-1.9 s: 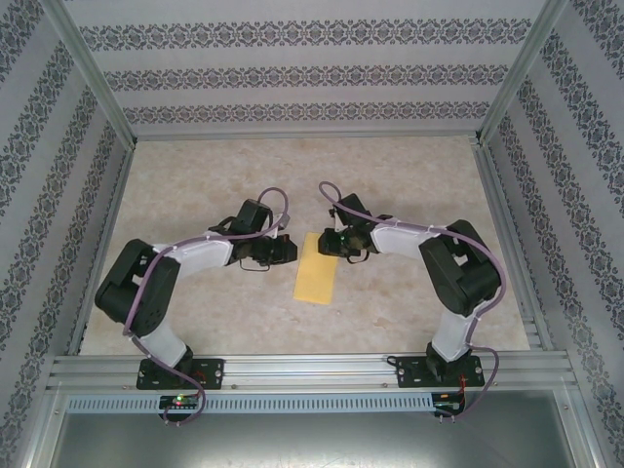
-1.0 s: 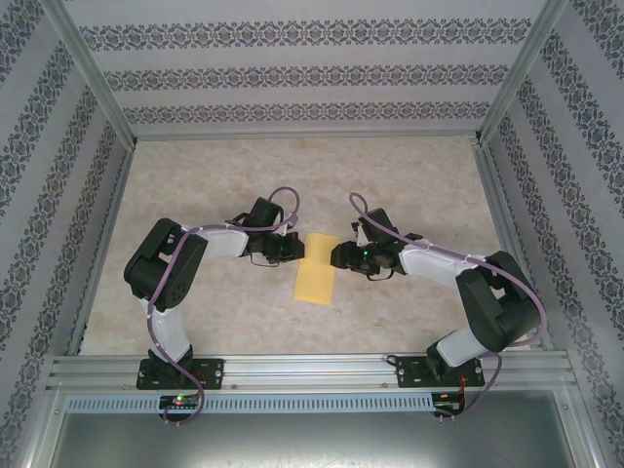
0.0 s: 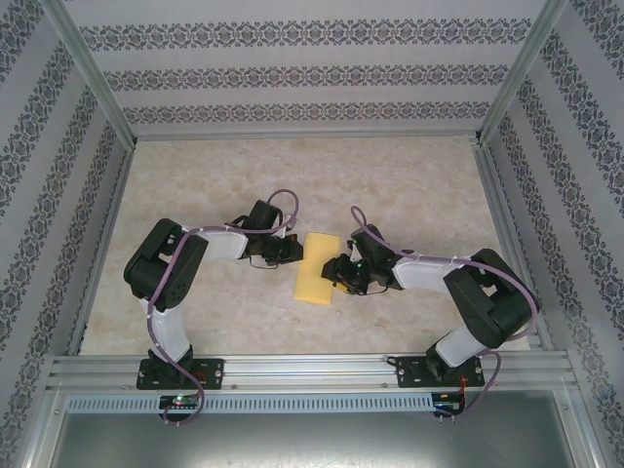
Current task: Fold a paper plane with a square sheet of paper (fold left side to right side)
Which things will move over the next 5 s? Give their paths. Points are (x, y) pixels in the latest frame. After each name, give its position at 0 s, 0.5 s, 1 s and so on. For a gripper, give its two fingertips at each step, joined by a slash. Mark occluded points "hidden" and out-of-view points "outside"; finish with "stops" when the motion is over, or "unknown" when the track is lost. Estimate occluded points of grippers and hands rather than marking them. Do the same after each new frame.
robot's left gripper: (303, 258)/(304, 258) (300, 249)/(307, 248) (300, 273)/(314, 282) (315, 289)/(334, 309) (320, 286)/(335, 304) (323, 293)/(325, 295) (316, 282)/(316, 283) (314, 279)/(314, 279) (308, 272)/(309, 272) (304, 272)/(304, 272) (303, 268)/(304, 269)
robot's right gripper: (322, 277)/(333, 284) (322, 273)/(329, 279) (323, 260)/(331, 266) (322, 256)/(329, 262) (322, 256)/(329, 262) (322, 255)/(330, 261) (335, 236)/(352, 247) (336, 250)/(353, 258) (335, 266)/(348, 271) (335, 269)/(346, 273) (333, 273)/(343, 276)

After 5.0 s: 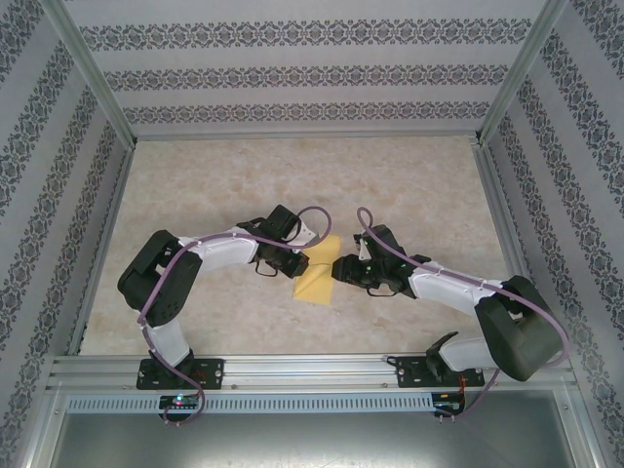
robot's right gripper: (333, 273)/(343, 276) (331, 275)/(340, 277) (329, 273)/(334, 275) (328, 272)/(333, 274) (322, 270)/(324, 271) (311, 267)/(313, 268) (312, 270)/(314, 271) stops

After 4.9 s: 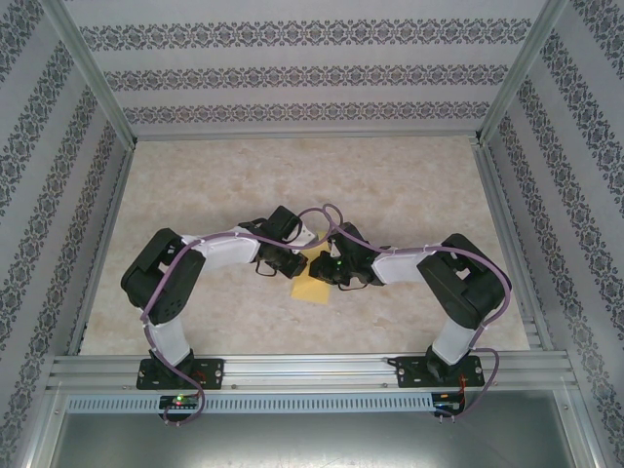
robot's left gripper: (300, 268)/(301, 269) (296, 255)/(298, 256) (306, 287)/(307, 287) (305, 290)/(305, 290) (303, 292)/(304, 292) stops

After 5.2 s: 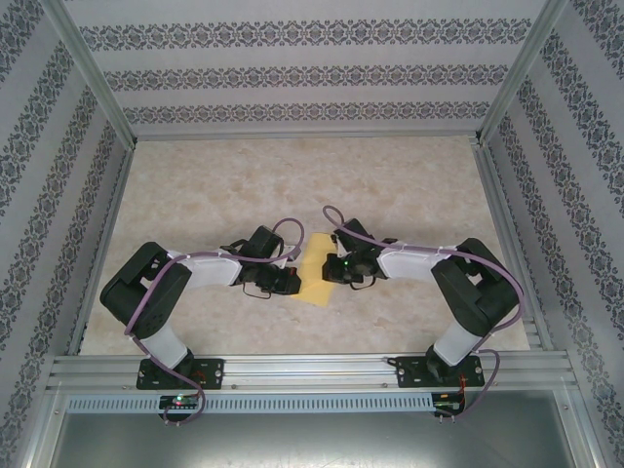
robot's left gripper: (299, 290)/(300, 291) (299, 290)/(299, 290) (299, 289)/(300, 290) (312, 285)/(313, 286) (311, 287)/(312, 287) (306, 287)/(307, 287) (297, 288)/(298, 288) (286, 283)/(287, 283) (275, 275)/(278, 274) (303, 264)/(310, 264) (317, 263)/(324, 263)
robot's right gripper: (326, 276)/(327, 276) (330, 266)/(331, 266) (316, 277)/(317, 277) (317, 277)/(318, 277) (318, 278)/(319, 278) (319, 278)/(320, 278) (320, 278)/(321, 278) (320, 278)/(321, 278) (325, 251)/(340, 253) (344, 260)/(364, 264) (347, 259)/(370, 263)

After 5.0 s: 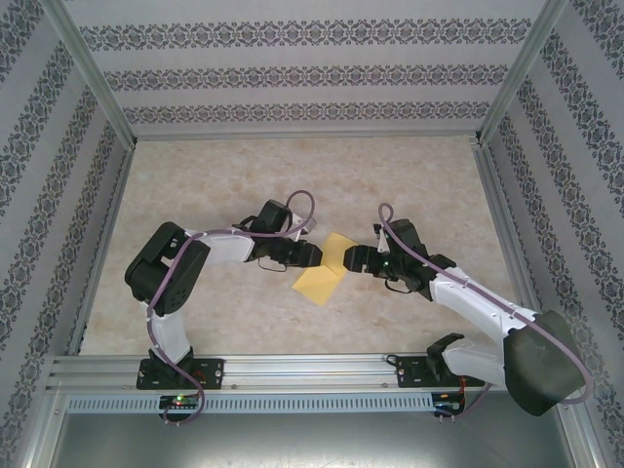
yellow folded paper: (326, 268) (326, 268) (326, 268) (325, 267) (323, 262) (317, 233) (310, 205) (303, 198) (296, 204) (290, 211) (277, 237)
robot's left gripper: (317, 263)/(324, 263) (317, 261)/(318, 261) (316, 254)/(317, 254) (310, 259)/(314, 260) (298, 246)/(311, 249) (263, 223)/(284, 221) (274, 193)/(282, 202) (291, 202)/(294, 213) (294, 205)/(295, 208) (286, 215)/(286, 215) (271, 242)/(271, 242)
robot's right gripper: (347, 259)/(370, 263) (342, 260)/(365, 267) (328, 258)/(344, 269) (321, 262)/(331, 269) (324, 267)/(328, 270) (330, 232)/(330, 232) (321, 201)/(321, 201) (309, 211)/(309, 211) (309, 212)/(309, 209) (347, 209)/(365, 203) (405, 223)/(442, 229)

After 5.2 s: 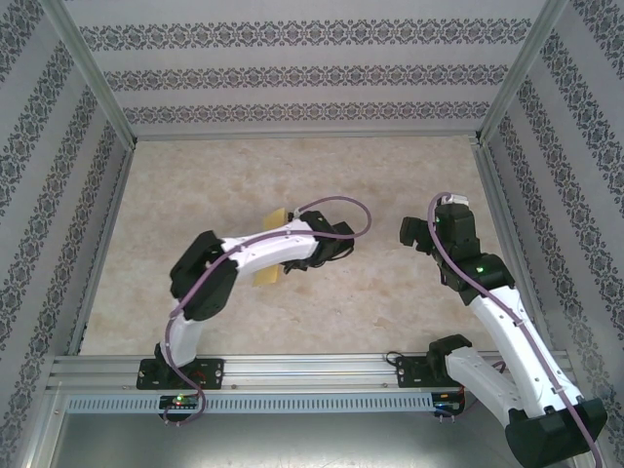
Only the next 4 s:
yellow folded paper: (271, 249) (295, 256) (296, 255) (297, 253) (298, 252) (298, 252) (299, 252) (304, 254) (307, 256)
robot's left gripper: (274, 251)/(275, 251) (298, 254)/(307, 257) (306, 249)/(333, 252) (264, 256)/(280, 248) (272, 255)/(288, 246) (274, 259)/(290, 249) (284, 257)/(292, 252) (289, 258)/(289, 258) (294, 261)/(294, 261)
robot's right gripper: (412, 224)/(450, 231) (413, 228)/(451, 236) (385, 230)/(418, 235) (316, 234)/(325, 235) (305, 225)/(312, 226) (308, 231)/(315, 232) (308, 231)/(315, 232) (313, 227)/(332, 225) (303, 295)/(323, 272)

